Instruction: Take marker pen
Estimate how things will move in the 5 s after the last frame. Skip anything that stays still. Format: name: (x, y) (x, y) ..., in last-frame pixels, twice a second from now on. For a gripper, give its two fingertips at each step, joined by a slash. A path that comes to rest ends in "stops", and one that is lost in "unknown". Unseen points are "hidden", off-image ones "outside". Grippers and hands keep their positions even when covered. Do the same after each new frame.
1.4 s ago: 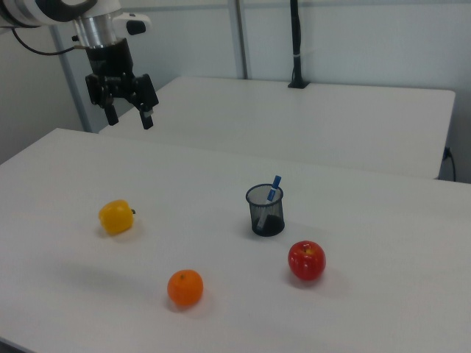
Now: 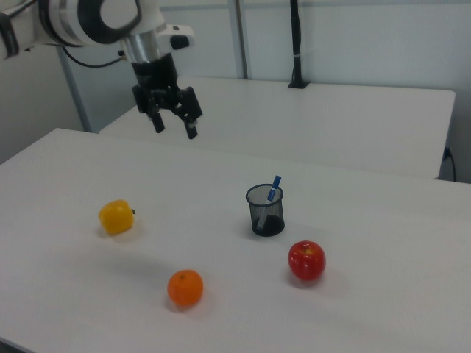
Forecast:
blue and white marker pen: (269, 202) (269, 202) (269, 202) (269, 202) (269, 203) (270, 204) (271, 205) (271, 186) (268, 166) (232, 168) (191, 194)
gripper: (191, 137)/(161, 131) (248, 155)/(220, 148) (272, 166)/(244, 159) (287, 180)/(263, 173) (283, 185)/(271, 181) (282, 184)/(274, 181) (281, 183)/(276, 181) (281, 175)/(276, 173) (279, 139)/(273, 138) (241, 141)/(236, 139) (178, 171)/(173, 170)

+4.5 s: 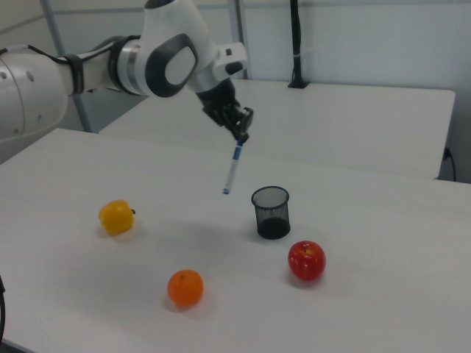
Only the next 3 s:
blue and white marker pen: (234, 166) (194, 193) (153, 219) (150, 236) (155, 246) stops
gripper: (245, 140)/(240, 138) (181, 169)/(176, 168) (159, 196)/(154, 195) (162, 215)/(157, 213) (170, 215)/(148, 210) (172, 195)/(143, 190) (148, 155)/(118, 151)

